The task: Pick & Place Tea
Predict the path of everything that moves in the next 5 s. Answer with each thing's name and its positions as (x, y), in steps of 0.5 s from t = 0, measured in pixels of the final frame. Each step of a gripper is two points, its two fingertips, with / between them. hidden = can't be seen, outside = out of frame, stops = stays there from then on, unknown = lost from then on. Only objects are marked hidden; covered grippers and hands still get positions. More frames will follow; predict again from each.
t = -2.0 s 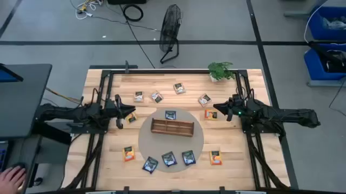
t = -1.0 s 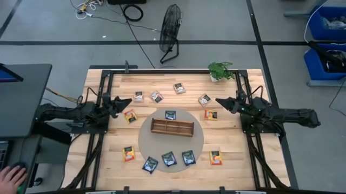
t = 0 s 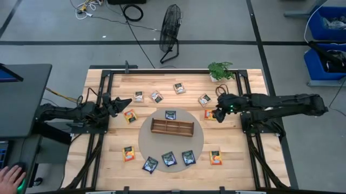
orange tea packet: (211, 115) (211, 115) (211, 115) (209, 115) (203, 111) (192, 105) (190, 103) (190, 104) (189, 105) stops
robot's left gripper: (133, 100)/(132, 100) (133, 100)/(132, 100) (133, 100)/(132, 100) (133, 100)/(132, 100) (133, 101)/(132, 101) (138, 98)/(138, 98) (160, 101)/(161, 102) (181, 103)/(183, 104) (182, 107)/(185, 108) stops
robot's right gripper: (212, 111)/(216, 106) (212, 113)/(217, 108) (210, 117)/(215, 112) (210, 117)/(211, 116) (207, 112)/(207, 112) (193, 102)/(193, 102) (192, 102)/(192, 102) (192, 103)/(192, 103) (193, 107)/(193, 107) stops

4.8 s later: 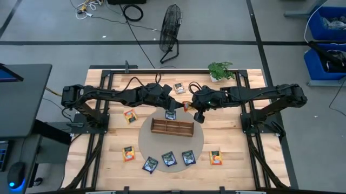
orange tea packet: (188, 106) (188, 108) (187, 102) (185, 94) (185, 93) (186, 95) (190, 99) (190, 107) (184, 121) stops
robot's left gripper: (183, 105)/(184, 105) (183, 107)/(183, 107) (180, 102)/(180, 102) (177, 96)/(177, 96) (177, 95)/(177, 95) (177, 95)/(177, 95) (172, 92)/(172, 96) (160, 90)/(161, 94) (156, 92)/(156, 96) stops
robot's right gripper: (190, 106)/(190, 106) (190, 110)/(190, 108) (194, 101)/(196, 95) (193, 96)/(194, 89) (190, 92)/(191, 87) (187, 94)/(187, 93) (194, 97)/(194, 97) (190, 110)/(190, 110) (188, 122)/(188, 122) stops

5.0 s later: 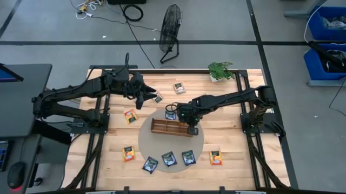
orange tea packet: (216, 157) (216, 157) (216, 157) (216, 157) (216, 157) (216, 157) (216, 157) (216, 157) (216, 157) (215, 154) (213, 150)
robot's right gripper: (189, 123)/(189, 123) (188, 122)/(188, 122) (188, 123)/(188, 122) (187, 124)/(188, 118) (195, 131)/(195, 123) (206, 152)/(205, 146) (220, 157)/(219, 151) (218, 156)/(217, 149) (215, 153)/(215, 148) (215, 147)/(215, 147) (214, 141)/(214, 141)

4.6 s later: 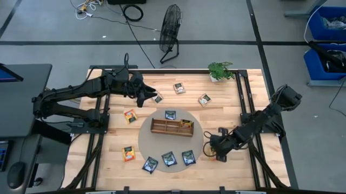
orange tea packet: (215, 153) (212, 149) (209, 146) (207, 143) (208, 142) (208, 142) (208, 141) (207, 139) (200, 129) (193, 121) (188, 116)
robot's left gripper: (155, 91)/(157, 94) (155, 91)/(157, 94) (166, 101)/(167, 105) (174, 112)/(175, 116) (174, 114)/(174, 117) (174, 113)/(174, 117) (174, 113)/(174, 117) (174, 113)/(175, 117) (174, 113)/(175, 115) (176, 107)/(178, 108) (178, 107)/(180, 108)
robot's right gripper: (216, 144)/(216, 144) (214, 140)/(214, 140) (209, 137)/(209, 137) (209, 143)/(209, 142) (212, 145)/(216, 137) (211, 141)/(213, 136) (211, 139)/(212, 137) (211, 138)/(211, 138) (207, 130)/(207, 130) (196, 112)/(196, 112) (191, 109)/(191, 109)

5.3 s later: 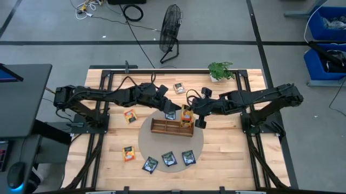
orange tea packet: (187, 113) (185, 114) (184, 114) (183, 114) (184, 109) (185, 110) (186, 109) (188, 107) (187, 115) (185, 125) (184, 128)
robot's left gripper: (179, 107)/(181, 108) (180, 110)/(181, 110) (180, 110)/(180, 110) (181, 111)/(181, 111) (182, 107)/(182, 107) (183, 108)/(183, 108) (183, 108)/(183, 108) (173, 100)/(174, 104) (156, 91)/(157, 95) (149, 89)/(150, 93) (149, 90)/(150, 94)
robot's right gripper: (190, 108)/(190, 108) (187, 109)/(187, 109) (189, 112)/(189, 109) (189, 109)/(190, 101) (187, 110)/(188, 104) (187, 111)/(188, 105) (187, 108)/(187, 107) (190, 104)/(190, 104) (189, 114)/(189, 114) (188, 125)/(188, 125) (186, 126)/(186, 126)

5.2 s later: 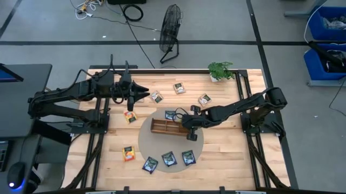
orange tea packet: (130, 116) (130, 116) (130, 116) (130, 116) hidden hidden hidden hidden (148, 114) (152, 101) (156, 87)
robot's left gripper: (149, 90)/(150, 94) (149, 90)/(150, 94) (139, 101)/(140, 105) (133, 113)/(136, 120) (132, 117)/(136, 123) (133, 119)/(136, 125) (135, 122)/(136, 123) (138, 124)/(138, 125) (149, 106)/(149, 106) (151, 89)/(151, 89) (154, 85)/(154, 85)
robot's right gripper: (185, 124)/(185, 124) (185, 123)/(186, 120) (186, 118)/(188, 112) (190, 109)/(192, 104) (194, 108)/(195, 103) (194, 108)/(196, 103) (194, 109)/(196, 104) (193, 108)/(195, 104) (185, 108)/(187, 104) (176, 106)/(178, 101) (165, 104)/(168, 95)

